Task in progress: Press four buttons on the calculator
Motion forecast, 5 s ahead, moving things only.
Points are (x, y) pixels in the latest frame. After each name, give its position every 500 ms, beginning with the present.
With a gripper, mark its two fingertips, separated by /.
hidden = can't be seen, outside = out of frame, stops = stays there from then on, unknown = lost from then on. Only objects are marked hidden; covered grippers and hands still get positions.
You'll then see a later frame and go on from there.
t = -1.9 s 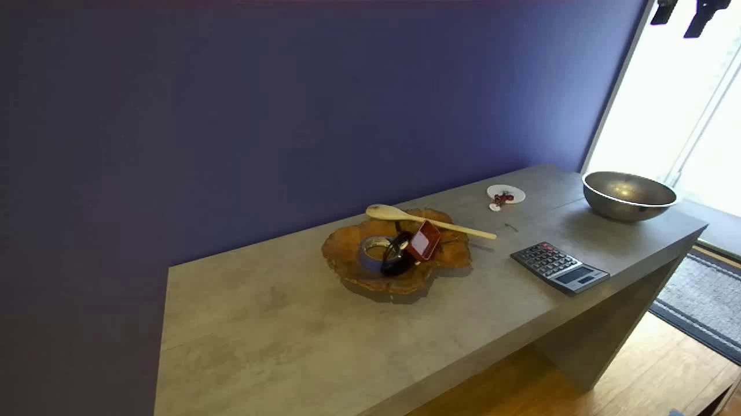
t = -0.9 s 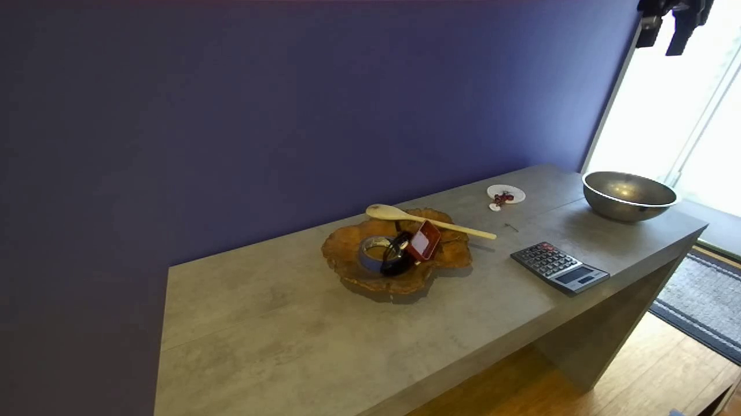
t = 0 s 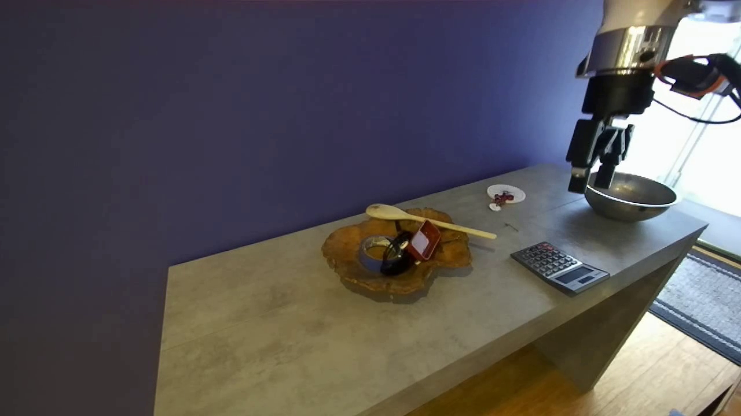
gripper: (600, 186)/(577, 190) (595, 198)/(571, 203) (593, 214)/(572, 220) (583, 223)/(574, 227) (567, 240)/(566, 240) (555, 249)/(555, 249) (554, 249)/(554, 249) (553, 252)/(553, 252) stops

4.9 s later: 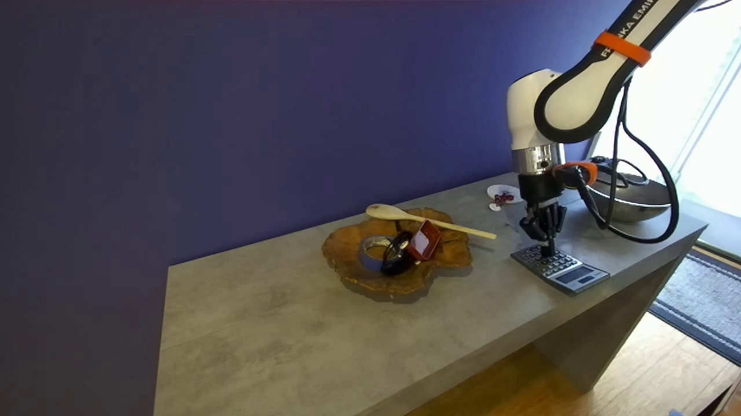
gripper: (549, 255)/(549, 255) (549, 255)/(549, 255) (549, 255)/(549, 255) (549, 255)/(548, 255) (549, 255)/(548, 255) (549, 253)/(549, 253) (545, 246)/(544, 246) (537, 250)/(537, 250) (532, 251)/(532, 251) stops

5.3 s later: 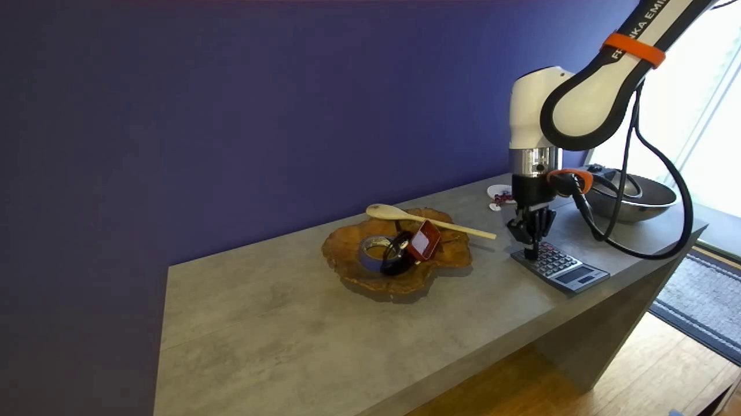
gripper: (532, 257)/(531, 258) (531, 258)/(531, 258) (531, 256)/(530, 256) (529, 247)/(529, 247) (541, 248)/(541, 249) (547, 250)/(547, 250) (551, 253)/(550, 253) stops

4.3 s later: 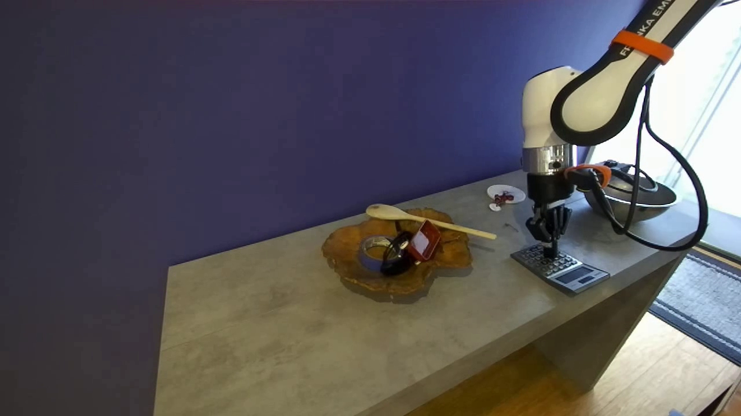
gripper: (551, 256)/(550, 256) (549, 256)/(549, 256) (549, 256)/(549, 256) (549, 257)/(549, 257) (548, 254)/(547, 255) (542, 247)/(542, 247) (538, 247)/(537, 247) (532, 247)/(532, 247) stops

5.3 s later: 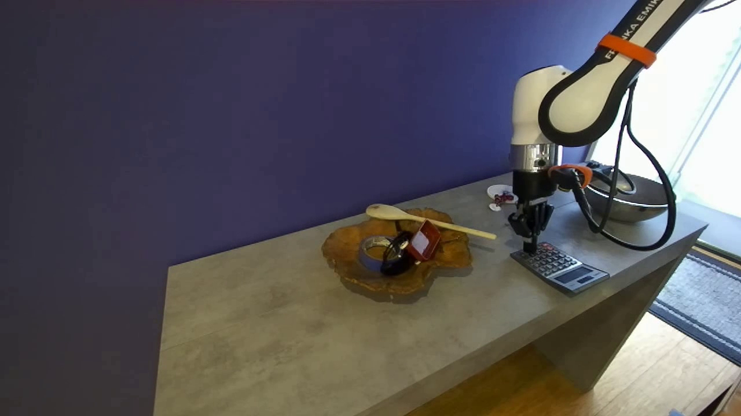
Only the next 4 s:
gripper: (530, 251)/(530, 251) (530, 251)/(530, 251) (529, 251)/(529, 251) (529, 251)/(529, 252) (529, 251)/(529, 251) (531, 251)/(531, 251) (542, 242)/(533, 244) (566, 223)/(544, 230) (594, 203)/(569, 211)

